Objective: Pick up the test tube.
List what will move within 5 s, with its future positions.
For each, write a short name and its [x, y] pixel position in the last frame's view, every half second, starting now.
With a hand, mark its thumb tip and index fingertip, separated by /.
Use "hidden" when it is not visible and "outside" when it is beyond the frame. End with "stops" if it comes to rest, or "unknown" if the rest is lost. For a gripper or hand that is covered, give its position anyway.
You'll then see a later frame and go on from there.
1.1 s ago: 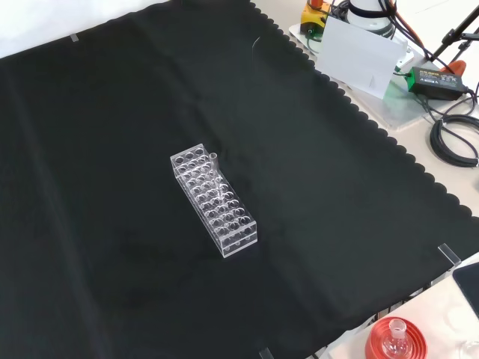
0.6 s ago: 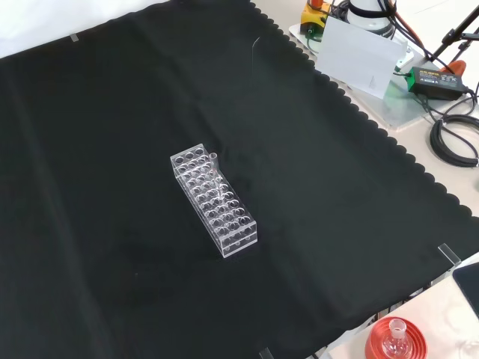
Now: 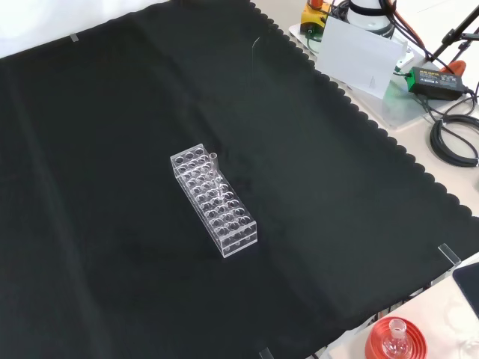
white five-fingered robot hand: outside outside outside outside outside [232, 37]/[177, 44] [233, 70]/[180, 81] [234, 98]/[183, 114] [243, 125]/[194, 143] [246, 136]/[199, 155] [247, 143]/[203, 162]

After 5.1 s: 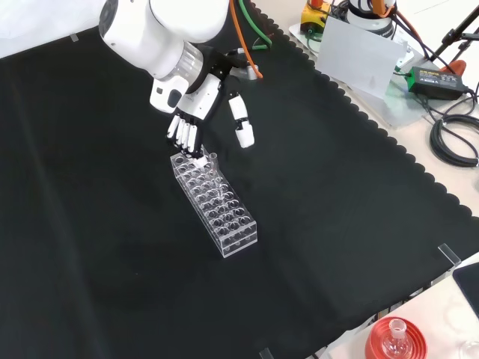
clear glass test tube: [218, 183] [218, 183] [219, 183] [221, 183] [220, 183] [218, 181] [217, 181] [217, 182] [217, 179] [216, 176] [215, 172]
white five-fingered robot hand: [248, 144]/[204, 163] [248, 150]/[205, 168] [249, 155]/[210, 172] [250, 161]/[215, 176] [244, 168]/[214, 180] [228, 166]/[211, 170] [224, 165]/[212, 168] [224, 165]/[214, 169] [223, 163]/[214, 166] [223, 160]/[213, 162] [222, 156]/[212, 158]

